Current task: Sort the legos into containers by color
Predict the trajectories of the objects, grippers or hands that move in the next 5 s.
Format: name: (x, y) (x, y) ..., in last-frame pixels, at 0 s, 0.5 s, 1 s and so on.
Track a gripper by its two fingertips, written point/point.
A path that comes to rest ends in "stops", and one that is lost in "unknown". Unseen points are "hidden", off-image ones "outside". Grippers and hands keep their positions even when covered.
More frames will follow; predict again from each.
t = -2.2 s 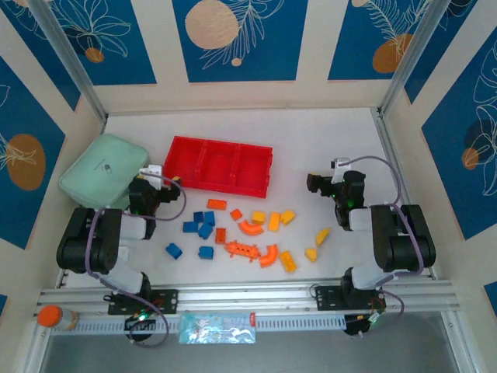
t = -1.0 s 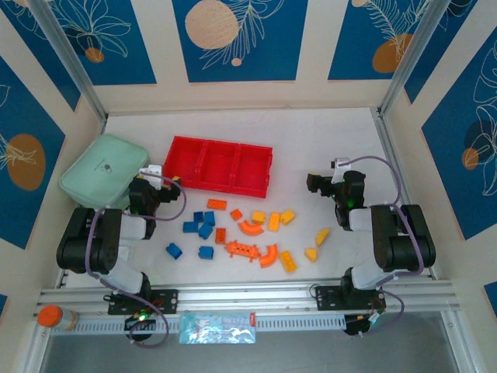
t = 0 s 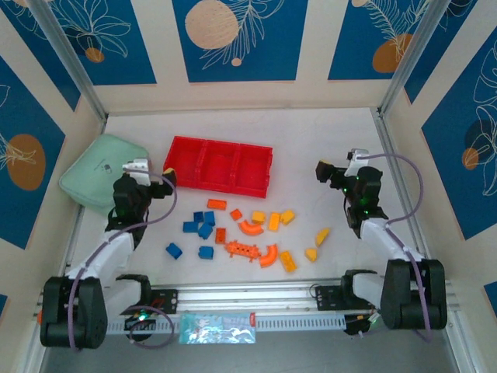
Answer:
robot's left gripper: (142, 170)/(169, 170) (142, 185)/(166, 176) (161, 198)/(183, 191) (190, 216)/(214, 215) (201, 215)/(221, 216) (203, 217)/(219, 217) (209, 216)/(221, 216) (211, 216)/(219, 216) (192, 185)/(200, 185) (182, 157)/(189, 156) (184, 152)/(192, 152)
robot's right gripper: (324, 162)/(350, 164) (322, 169)/(341, 181) (282, 183)/(303, 189) (255, 216)/(276, 213) (250, 220)/(270, 214) (251, 218)/(272, 211) (251, 218)/(272, 211) (252, 216)/(273, 209) (246, 206)/(267, 199) (236, 199)/(258, 193) (236, 198)/(258, 192)

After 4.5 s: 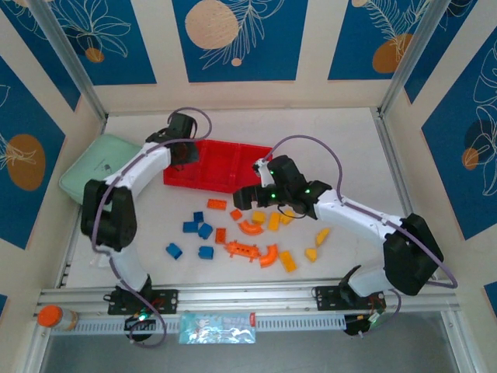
robot's left gripper: (182, 157)/(189, 156) (184, 152)/(192, 152) (182, 152)/(192, 152) (175, 150)/(188, 149) (189, 207)/(204, 206) (198, 224)/(213, 225) (199, 227)/(214, 229) (201, 231)/(212, 232) (200, 227)/(208, 228) (185, 180)/(194, 181) (180, 162)/(187, 163)
robot's right gripper: (236, 199)/(258, 193) (236, 198)/(258, 192) (235, 199)/(257, 193) (239, 194)/(260, 189) (239, 225)/(258, 216) (235, 232)/(253, 220) (236, 230)/(254, 217) (236, 228)/(254, 216) (242, 222)/(260, 211) (243, 203)/(263, 196) (243, 200)/(262, 196)

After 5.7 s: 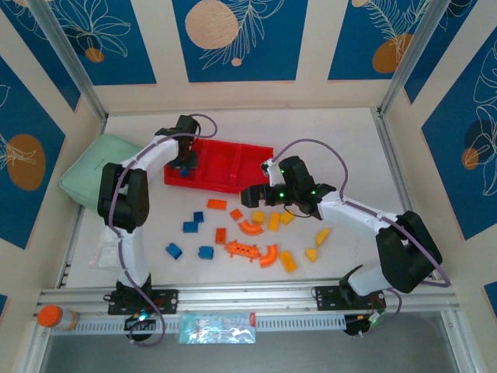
blue lego brick: (206, 253) (206, 253) (206, 253) (206, 253) hidden hidden hidden hidden hidden hidden (186, 152)
robot's left gripper: (177, 166)/(188, 166) (176, 160)/(187, 161) (175, 190)/(187, 189) (190, 238)/(205, 238) (195, 250)/(215, 252) (199, 251)/(215, 253) (198, 248)/(210, 249) (184, 209)/(196, 209) (178, 166)/(189, 165) (180, 153)/(190, 152) (180, 151)/(193, 149)
robot's right gripper: (242, 197)/(262, 193) (243, 196)/(262, 192) (246, 206)/(265, 202) (244, 237)/(262, 229) (244, 236)/(263, 228) (245, 235)/(264, 227) (245, 230)/(264, 223) (241, 215)/(260, 208) (240, 204)/(258, 199) (235, 189)/(254, 184) (235, 181)/(253, 177)

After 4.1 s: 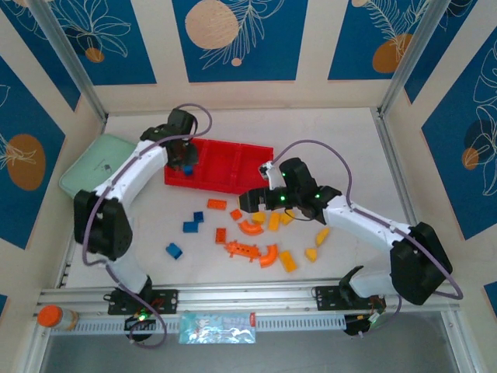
robot's left gripper: (179, 160)/(190, 159) (180, 153)/(190, 151) (180, 149)/(193, 147) (175, 148)/(189, 146) (174, 192)/(189, 190) (185, 216)/(202, 214) (191, 216)/(205, 215) (195, 214)/(203, 214) (185, 199)/(193, 199) (172, 159)/(180, 158) (174, 158)/(183, 158)
robot's right gripper: (240, 202)/(259, 197) (234, 185)/(253, 181) (235, 181)/(253, 177) (235, 181)/(253, 176) (239, 210)/(256, 203) (235, 227)/(253, 217) (234, 227)/(251, 215) (234, 226)/(251, 214) (236, 223)/(253, 212) (232, 212)/(251, 203) (235, 209)/(253, 201)

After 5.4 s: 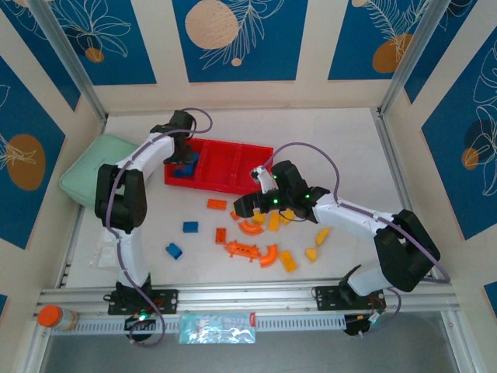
blue lego brick: (190, 227) (190, 227) (190, 227) hidden hidden hidden hidden hidden (181, 164) hidden (181, 164)
robot's left gripper: (172, 160)/(183, 160) (175, 156)/(187, 156) (183, 197)/(197, 197) (182, 224)/(200, 224) (183, 227)/(198, 226) (183, 221)/(195, 221) (176, 172)/(188, 169) (178, 159)/(189, 155) (176, 160)/(189, 152) (175, 169)/(189, 161) (163, 230)/(181, 223)
robot's right gripper: (235, 207)/(253, 199) (235, 204)/(253, 196) (237, 220)/(256, 212) (235, 234)/(253, 226) (235, 232)/(254, 224) (236, 230)/(255, 223) (232, 214)/(251, 206) (234, 211)/(253, 205) (235, 208)/(254, 203) (238, 211)/(256, 205) (238, 231)/(256, 223)

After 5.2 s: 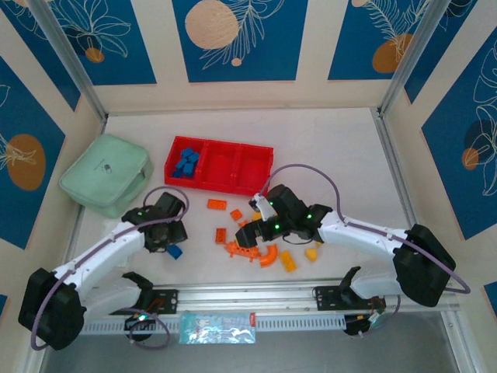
blue lego brick: (174, 251) (174, 251) (175, 244) (177, 209) (179, 174) (182, 169) (186, 163) stops
robot's left gripper: (160, 242)/(179, 235) (162, 255)/(177, 248) (168, 252)/(177, 248) (173, 205)/(181, 203) (173, 163)/(180, 161) (181, 155)/(191, 153) (176, 153)/(188, 150) (194, 181)/(210, 181) (207, 200)/(225, 201) (205, 204)/(227, 206) (210, 204)/(225, 206)
robot's right gripper: (238, 239)/(257, 231) (236, 239)/(256, 231) (234, 237)/(254, 228) (229, 220)/(249, 212) (231, 188)/(252, 186) (238, 179)/(258, 180) (238, 176)/(258, 176) (248, 202)/(268, 201) (249, 209)/(267, 206) stops

